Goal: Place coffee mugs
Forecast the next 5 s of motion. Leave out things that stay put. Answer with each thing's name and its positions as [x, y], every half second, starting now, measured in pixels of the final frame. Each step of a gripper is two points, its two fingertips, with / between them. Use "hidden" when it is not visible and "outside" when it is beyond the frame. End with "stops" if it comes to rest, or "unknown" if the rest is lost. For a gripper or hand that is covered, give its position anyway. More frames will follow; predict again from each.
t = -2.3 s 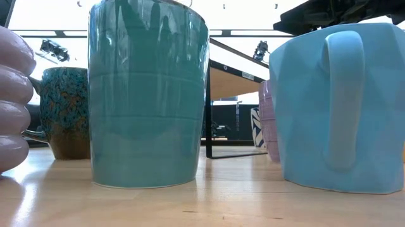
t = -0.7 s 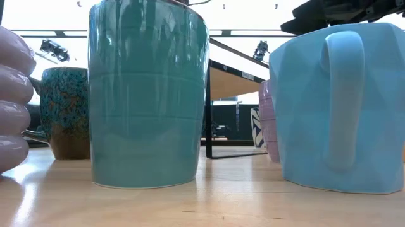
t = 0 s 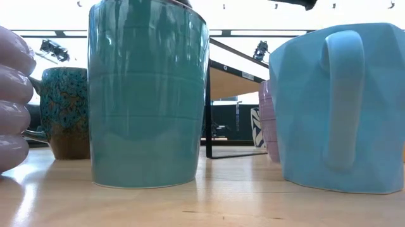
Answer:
blue and white patterned mug: [266, 127] [266, 127] [266, 127] [266, 127] [266, 127] [266, 127] [270, 125] [266, 109] [260, 91] [254, 72] [247, 52]
robot's left gripper: [197, 67]/[191, 64] [191, 39]/[188, 37] [185, 39]/[182, 35] [184, 27]/[181, 21] outside outside outside outside outside [167, 7]/outside [171, 10]/[168, 2]
robot's right gripper: outside [250, 25]/[252, 31] [259, 65]/[259, 66] [273, 89]/[268, 88] [284, 105]/[277, 104] [282, 116]/[276, 115] [280, 119]/[279, 119] [280, 104]/[278, 103] [262, 75]/[261, 74] [259, 33]/[258, 33] [259, 35]/[257, 35]

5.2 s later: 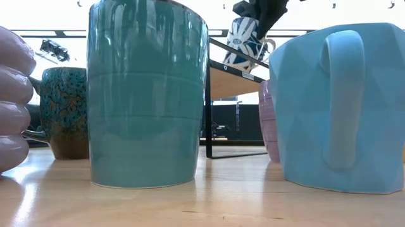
blue and white patterned mug: [245, 44] [240, 49] [236, 54] [235, 52] [234, 51] [234, 51] [234, 51] [229, 51] [218, 51] [209, 52] [205, 52]
robot's left gripper: [170, 12]/[167, 5] [169, 14]/[167, 6] [169, 15]/[166, 7] [170, 5]/outside [187, 18]/[184, 13] [189, 25]/[188, 22] [187, 30]/[186, 27] [187, 29]/[186, 25] [179, 41]/[179, 38] [170, 25]/[170, 21] [168, 28]/[167, 23]
robot's right gripper: [258, 39]/[257, 40] [255, 51]/[253, 51] [246, 48]/[241, 49] [238, 42]/[231, 43] [234, 29]/[228, 31] [252, 26]/[246, 30] [264, 31]/[260, 35] [253, 54]/[249, 58] [231, 60]/[231, 63] [221, 65]/[220, 68] [213, 62]/[213, 65]

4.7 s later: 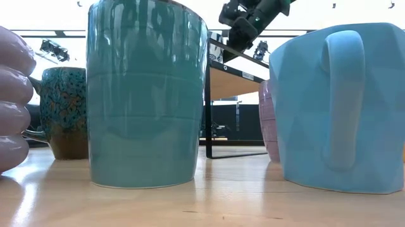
blue and white patterned mug: [207, 52] [203, 52] [202, 52] [199, 53] hidden hidden hidden hidden hidden hidden hidden
robot's left gripper: [169, 25]/[168, 21] [167, 29]/[167, 24] [169, 37]/[169, 32] [170, 38]/[169, 33] [160, 40]/[163, 39] [155, 37]/[158, 37] [157, 34]/[161, 33] [157, 34]/[161, 33] [157, 34]/[161, 33] [155, 38]/[158, 37] [157, 38]/[158, 35]
robot's right gripper: [218, 61]/[217, 64] [210, 66]/[211, 68] [207, 64]/[207, 64] [205, 66]/[206, 66] [197, 71]/[198, 72] [197, 76]/[198, 77] [197, 75]/[198, 76] [195, 79]/[196, 80] [192, 79]/[196, 82] [197, 81]/[203, 84] [225, 67]/[226, 70]

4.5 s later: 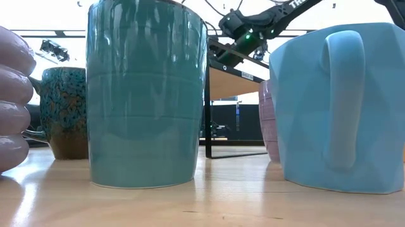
yellow mug: [391, 129] [391, 129] [391, 129] [391, 129] [391, 129] [391, 129] [391, 129] hidden hidden hidden [228, 48]
robot's left gripper: [155, 38]/[158, 37] [157, 38]/[158, 35] [157, 38]/[158, 34] [157, 38]/[158, 34] [157, 38]/[158, 35] [157, 38]/[158, 35] [157, 38]/[158, 35] [157, 38]/[158, 35] [158, 38]/[159, 34] [158, 37]/[159, 33] [161, 28]/[162, 23]
robot's right gripper: [197, 81]/[203, 84] [225, 67]/[226, 70] [268, 50]/[268, 55] [326, 52]/[320, 59] [385, 57]/[374, 68] outside outside [377, 82]/[374, 83] [302, 65]/[301, 64] [252, 36]/[251, 36] [233, 47]/[231, 47]

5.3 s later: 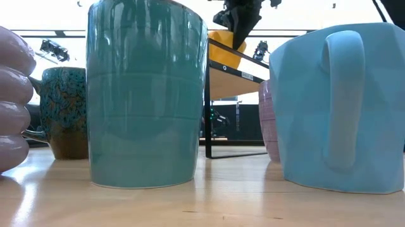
yellow mug: [225, 50] [221, 53] [220, 54] [220, 54] [220, 54] [220, 54] [220, 54] [220, 54] [220, 54] [215, 54] hidden
robot's left gripper: [160, 32]/[161, 27] [158, 34]/[159, 29] [167, 51]/[168, 47] [193, 55]/[197, 52] [197, 63]/[201, 60] [203, 63]/[208, 58] [209, 59]/[213, 54] [213, 51]/[216, 44] [218, 56]/[222, 50] [219, 56]/[221, 53] [199, 49]/[199, 48]
robot's right gripper: [236, 49]/[234, 50] [233, 49]/[229, 50] [232, 37]/[228, 39] [249, 23]/[246, 24] [266, 32]/[264, 34] [272, 43]/[269, 45] [268, 42]/[265, 44] [263, 39]/[261, 41] [255, 35]/[253, 38] stops

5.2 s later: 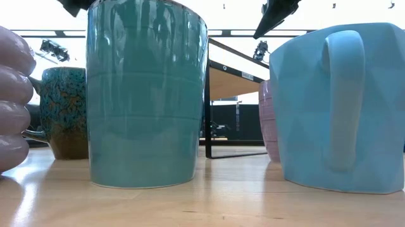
robot's left gripper: [181, 42]/[180, 41] [153, 46]/[153, 45] [141, 54]/[141, 54] [139, 65]/[139, 65] [138, 66]/[137, 65] [144, 70]/[144, 70] [145, 69]/[145, 69] [145, 71]/[144, 70] [144, 68]/[142, 65] [145, 71]/[143, 69] [147, 75]/[144, 73]

